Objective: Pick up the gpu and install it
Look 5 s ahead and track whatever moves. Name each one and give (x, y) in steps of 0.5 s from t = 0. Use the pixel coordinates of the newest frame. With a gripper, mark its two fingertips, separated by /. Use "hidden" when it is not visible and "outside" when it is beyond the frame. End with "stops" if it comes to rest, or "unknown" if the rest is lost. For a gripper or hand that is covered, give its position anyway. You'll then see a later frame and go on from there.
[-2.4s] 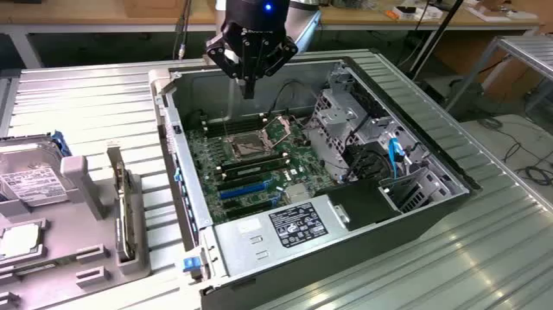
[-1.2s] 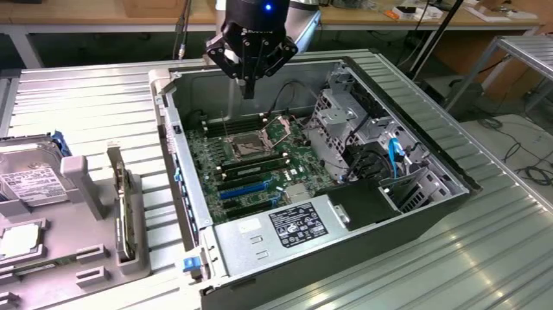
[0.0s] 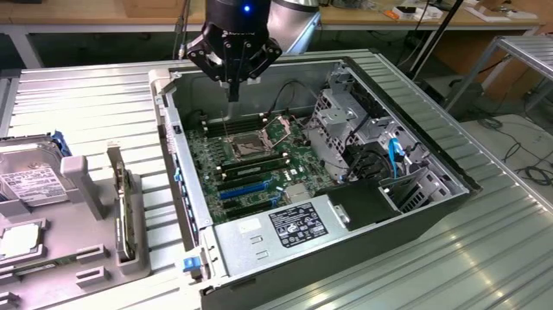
gripper: (230, 97)/(229, 97) (218, 99)/(217, 99) (203, 101)/(203, 101) (189, 103)/(188, 103) (170, 106)/(169, 106) (139, 112)/(139, 112) (104, 119)/(103, 119) (100, 119)/(99, 119) (100, 119)/(99, 120) (100, 126)/(100, 127) (101, 132)/(100, 132)

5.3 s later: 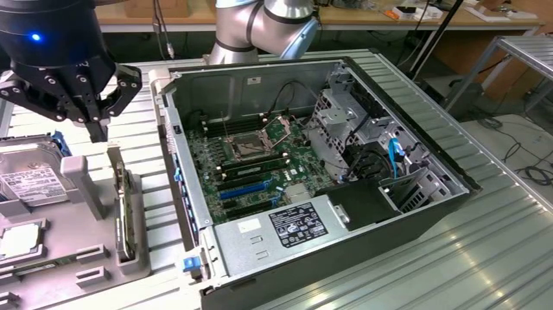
gripper: (101, 135)/(100, 135) (115, 134)/(85, 137) (116, 137)/(86, 140) (119, 142)/(90, 146) (123, 149)/(95, 153) (125, 155)/(98, 159) (127, 167)/(100, 171) (121, 186)/(95, 191) (125, 203)/(99, 208) (134, 217)/(110, 222) (131, 219)/(114, 222)

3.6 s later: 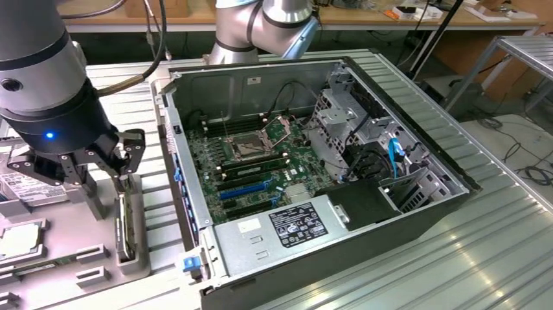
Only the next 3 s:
gripper: (122, 188)/(96, 193) (128, 206)/(103, 211) (134, 218)/(110, 223) (131, 219)/(114, 222) (131, 219)/(119, 221) (131, 219)/(119, 221) (129, 213)/(116, 216)

